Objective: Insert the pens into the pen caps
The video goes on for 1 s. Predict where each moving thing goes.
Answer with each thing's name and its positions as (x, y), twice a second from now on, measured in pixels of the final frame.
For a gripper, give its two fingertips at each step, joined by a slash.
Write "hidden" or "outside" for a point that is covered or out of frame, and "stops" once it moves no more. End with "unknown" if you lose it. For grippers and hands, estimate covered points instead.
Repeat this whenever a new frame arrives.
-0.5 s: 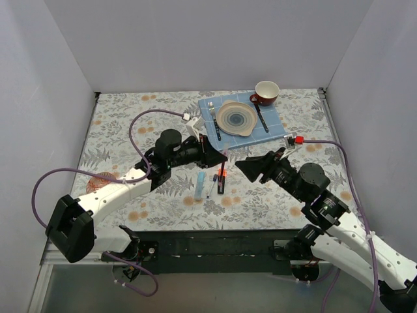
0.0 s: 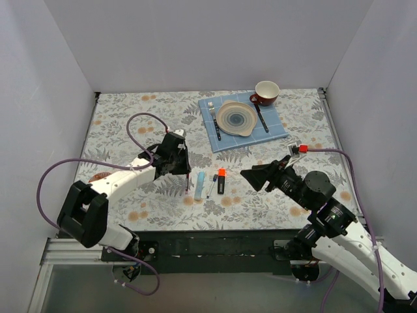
thin pink pen: (188, 181) (183, 193) (186, 193)
robot's left gripper: (188, 170)/(190, 170) (182, 181)/(187, 181) (184, 151)/(202, 153)
robot's right gripper: (241, 171)/(252, 167) (244, 173)/(255, 168) (244, 173)/(261, 168)

